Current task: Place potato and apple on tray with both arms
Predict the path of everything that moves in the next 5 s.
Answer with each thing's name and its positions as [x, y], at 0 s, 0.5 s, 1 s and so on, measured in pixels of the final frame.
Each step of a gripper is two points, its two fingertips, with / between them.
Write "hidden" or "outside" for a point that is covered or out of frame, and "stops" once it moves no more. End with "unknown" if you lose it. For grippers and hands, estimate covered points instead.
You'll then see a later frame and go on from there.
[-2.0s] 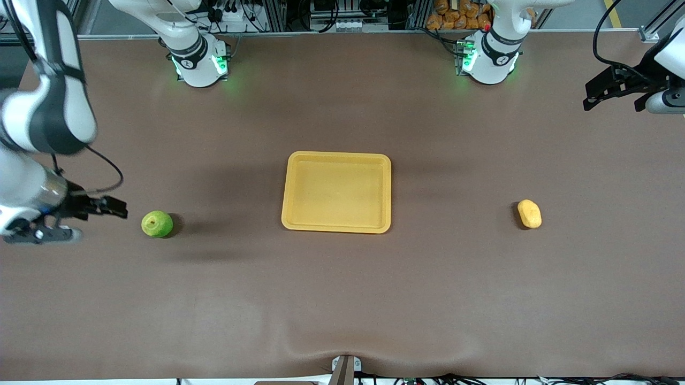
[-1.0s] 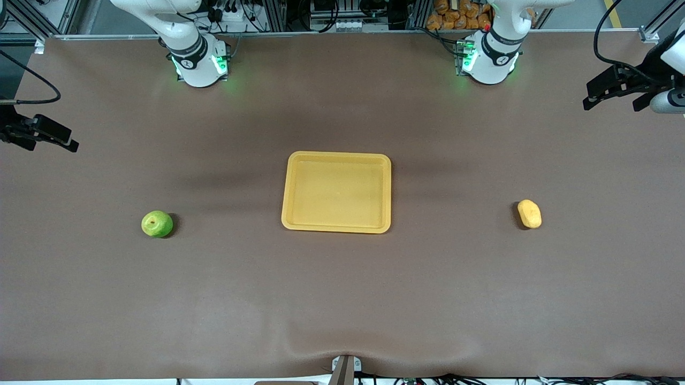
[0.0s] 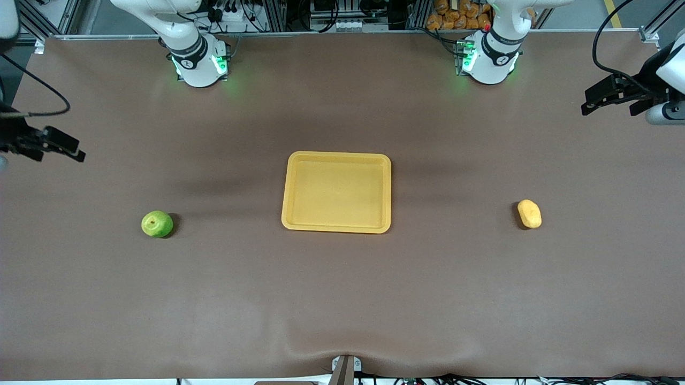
green apple: [157, 224] [157, 224] [157, 224] [157, 224] [157, 224] [157, 225] [188, 221] [246, 211] [294, 189] [301, 191] [303, 191]
robot's left gripper: [587, 115]/[633, 115] [582, 123]/[625, 122] [572, 149]/[610, 146] [555, 165]/[590, 162] [547, 183]/[580, 178] [546, 196]/[579, 192] [547, 207]/[579, 203] [544, 214]/[574, 210] [543, 221]/[571, 215] [535, 224]/[560, 217] [528, 225]/[553, 218]
robot's right gripper: [43, 158]/[82, 158] [81, 196]/[115, 195] [113, 214]/[144, 213] [131, 223]/[159, 222] [137, 226]/[165, 225] [139, 226]/[165, 226] [157, 227]/[182, 224] [232, 211]/[258, 207] [285, 191]/[312, 189] stops

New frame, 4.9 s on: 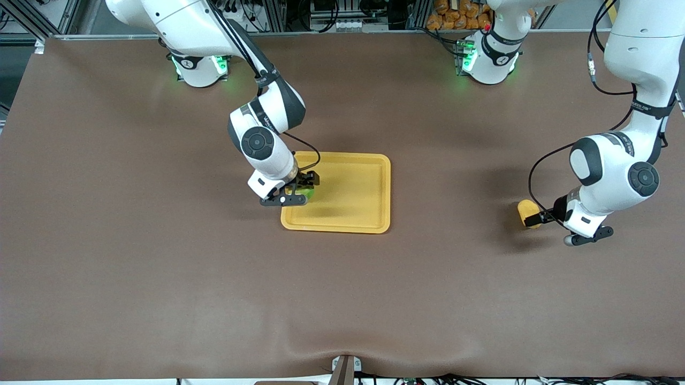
yellow potato: [529, 214] [529, 214] [530, 217] [539, 214] [527, 210] [499, 206] [442, 195] hidden hidden hidden hidden
robot's left gripper: [530, 225]/[555, 218] [526, 224]/[546, 219] [528, 226]/[542, 222] [539, 226]/[554, 222] [534, 223]/[550, 218] [497, 219]/[513, 214] [444, 208]/[460, 201] [396, 200]/[412, 193] [376, 196]/[392, 193] [365, 191]/[381, 188] [367, 195]/[382, 193]
robot's right gripper: [284, 187]/[312, 186] [281, 191]/[309, 189] [218, 202]/[247, 201] [144, 182]/[175, 181] [84, 155]/[122, 154] [46, 141]/[87, 141] [29, 124]/[70, 127] [21, 114]/[65, 117] [18, 109]/[63, 112] [18, 119]/[63, 121] [9, 126]/[55, 129]

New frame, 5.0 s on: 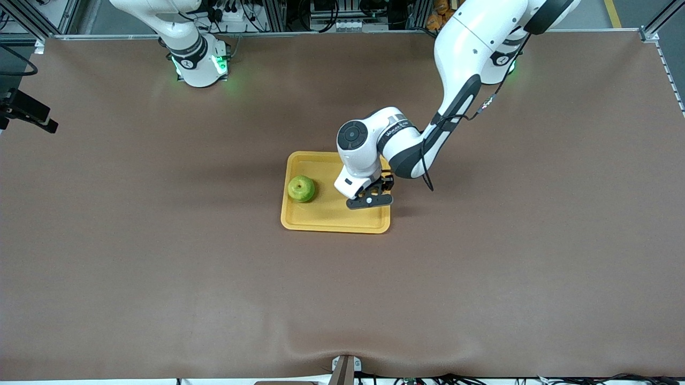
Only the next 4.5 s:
robot's left gripper: [367, 195]/[382, 193] [365, 195]/[381, 193] [359, 198]/[385, 191] [363, 201]/[391, 190] [396, 190]/[431, 179] [483, 160]/[526, 151] [540, 136]/[587, 126] [561, 136]/[609, 129] [564, 131]/[611, 127] [567, 120]/[612, 117]

